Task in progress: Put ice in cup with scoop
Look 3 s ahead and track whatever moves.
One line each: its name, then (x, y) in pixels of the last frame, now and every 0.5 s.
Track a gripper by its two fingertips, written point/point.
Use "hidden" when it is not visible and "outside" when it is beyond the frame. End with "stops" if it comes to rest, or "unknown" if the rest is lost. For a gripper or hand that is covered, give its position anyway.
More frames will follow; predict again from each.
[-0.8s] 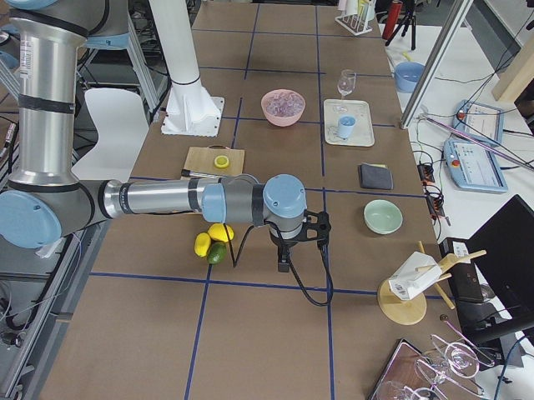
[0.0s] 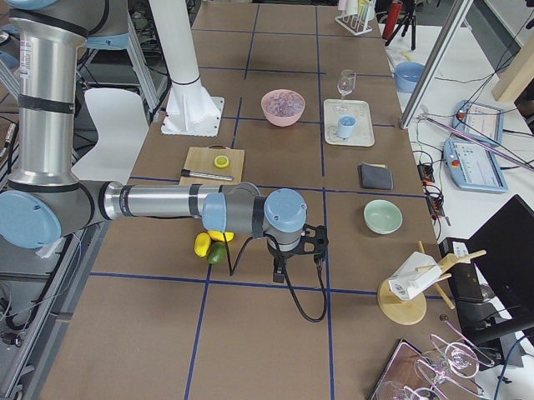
robot's right gripper: (283, 244)/(279, 274) (284, 246)/(280, 276) (286, 246)/(283, 276) (287, 245)/(284, 275) (288, 248)/(285, 279) (289, 257)/(286, 287) (288, 257)/(286, 287)

